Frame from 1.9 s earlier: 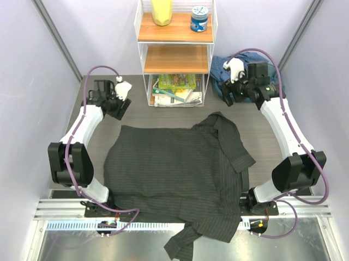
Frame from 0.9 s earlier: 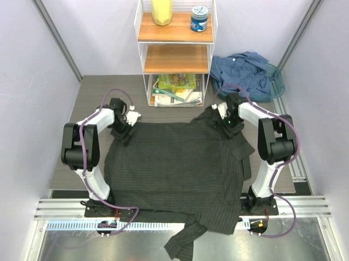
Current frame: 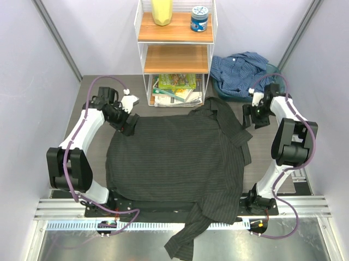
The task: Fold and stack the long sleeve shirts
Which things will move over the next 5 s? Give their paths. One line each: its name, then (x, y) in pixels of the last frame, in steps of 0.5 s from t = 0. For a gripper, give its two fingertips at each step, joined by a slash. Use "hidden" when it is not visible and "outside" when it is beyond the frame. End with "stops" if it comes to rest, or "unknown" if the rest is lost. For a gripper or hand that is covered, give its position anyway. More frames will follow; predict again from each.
robot's left gripper: (121, 125)/(134, 133) (120, 128)/(132, 138) (118, 138)/(129, 148) (139, 100)/(151, 117) (160, 93)/(170, 115) (181, 89)/(194, 109) (184, 85)/(184, 85) (182, 94)/(182, 94) (183, 95)/(183, 95) (183, 91)/(183, 91) (123, 83)/(139, 93)
robot's right gripper: (243, 129)/(254, 128) (244, 133)/(246, 133) (243, 115)/(243, 115) (220, 84)/(220, 84) (200, 88)/(200, 88) (195, 81)/(195, 81) (194, 85)/(199, 83) (209, 102)/(222, 86) (199, 117)/(207, 96) (192, 102)/(195, 96) (199, 89)/(199, 89)

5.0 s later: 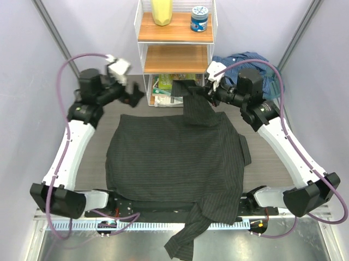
dark pinstriped long sleeve shirt: (178, 163) (179, 161) (179, 159) (179, 158) (179, 158) (179, 158) (180, 158) (180, 165) (180, 172) stops
robot's left gripper: (130, 81)/(146, 93) (109, 95)/(118, 100) (122, 104)/(127, 110) (123, 112)/(127, 118) (125, 114)/(127, 117) (126, 116)/(126, 116) (123, 117)/(123, 117) (119, 125)/(119, 125) (119, 145)/(119, 145) (118, 146)/(118, 146) (118, 148)/(118, 148)
robot's right gripper: (198, 90)/(198, 90) (207, 79)/(207, 79) (211, 69)/(211, 69) (212, 68)/(212, 68) (212, 67)/(212, 67) (214, 67)/(214, 67) (224, 74)/(224, 74) (236, 101)/(236, 101) (227, 125)/(227, 125) (221, 129)/(221, 129) (223, 126)/(223, 126)

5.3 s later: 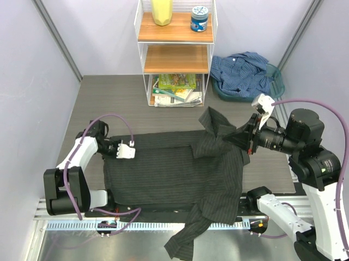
robot's left gripper: (118, 154)/(117, 155) (115, 115)/(120, 135) (147, 115)/(152, 139) (184, 128)/(182, 153) (190, 153)/(190, 153) (171, 186)/(171, 186) (176, 194)/(176, 194) (170, 195)/(170, 195) (169, 168)/(169, 168) (142, 140)/(142, 140) (128, 143)/(128, 143)
robot's right gripper: (223, 135)/(223, 135) (213, 133)/(213, 133) (204, 137)/(204, 137) (198, 145)/(198, 145) (198, 149)/(198, 146) (224, 124)/(233, 113) (218, 127)/(222, 125) (221, 129)/(224, 128) (225, 132)/(228, 131) (216, 132)/(219, 131) (219, 137)/(221, 136)

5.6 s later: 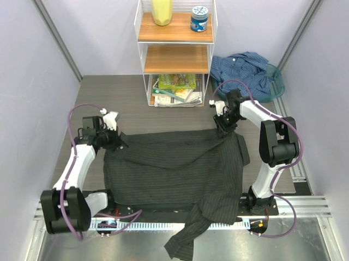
dark pinstriped long sleeve shirt: (178, 178) (178, 178) (178, 178) (177, 177) (177, 176) (178, 177) (178, 178) (178, 178) (179, 173) (181, 165) (183, 159)
robot's left gripper: (120, 144)/(120, 144) (128, 145)/(128, 145) (134, 155)/(134, 155) (150, 147)/(150, 147) (135, 121)/(135, 121) (121, 143)/(121, 143) (113, 147)/(116, 149) (111, 133)/(119, 138) (116, 153)/(122, 156) (118, 131)/(126, 134) (137, 150)/(141, 164)
robot's right gripper: (219, 138)/(221, 137) (217, 138)/(220, 137) (209, 138)/(214, 133) (208, 140)/(213, 137) (211, 134)/(216, 132) (212, 138)/(216, 136) (215, 144)/(217, 143) (213, 137)/(215, 135) (220, 142)/(223, 140) (220, 121)/(225, 118) (226, 149)/(230, 144)

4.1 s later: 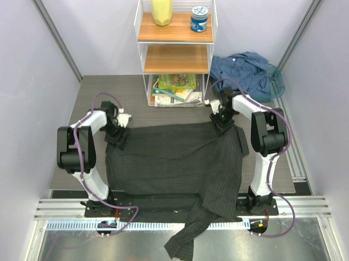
dark pinstriped long sleeve shirt: (179, 171) (182, 163) (183, 159) (183, 159) (183, 159) (183, 159) (183, 159) (183, 159) (183, 157) (184, 147) (183, 143)
robot's left gripper: (116, 147)/(123, 149) (117, 132)/(127, 137) (139, 160)/(141, 173) (118, 173)/(118, 177) (122, 163)/(123, 176) (124, 164)/(126, 178) (123, 165)/(125, 178) (125, 169)/(125, 176) (124, 173)/(124, 173) (122, 156)/(122, 156) (122, 148)/(122, 148)
robot's right gripper: (220, 136)/(222, 134) (225, 123)/(231, 118) (228, 159)/(231, 154) (232, 160)/(235, 156) (232, 163)/(236, 149) (224, 194)/(219, 180) (223, 195)/(219, 183) (220, 186)/(220, 186) (221, 175)/(221, 175) (220, 142)/(220, 142) (215, 126)/(215, 126)

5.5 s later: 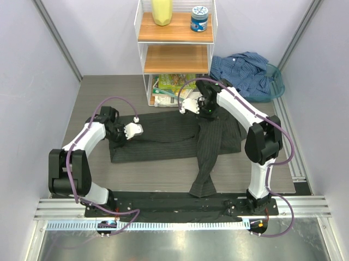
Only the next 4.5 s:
dark pinstriped long sleeve shirt: (182, 140) (182, 140) (182, 140) (182, 140) (182, 140) (182, 140) (182, 145) (182, 149) stops
robot's left gripper: (123, 146)/(123, 146) (123, 147)/(123, 147) (122, 147)/(122, 147) (120, 147)/(120, 148) (114, 139)/(120, 146) (119, 141)/(124, 147) (117, 156)/(119, 160) (119, 149)/(124, 157) (121, 148)/(126, 156) (122, 149)/(125, 155)
robot's right gripper: (210, 120)/(210, 120) (207, 118)/(207, 118) (203, 119)/(203, 119) (210, 121)/(210, 121) (213, 128)/(219, 117) (223, 144)/(229, 141) (227, 152)/(230, 151) (223, 147)/(229, 144) (215, 129)/(223, 124) (212, 132)/(216, 129)

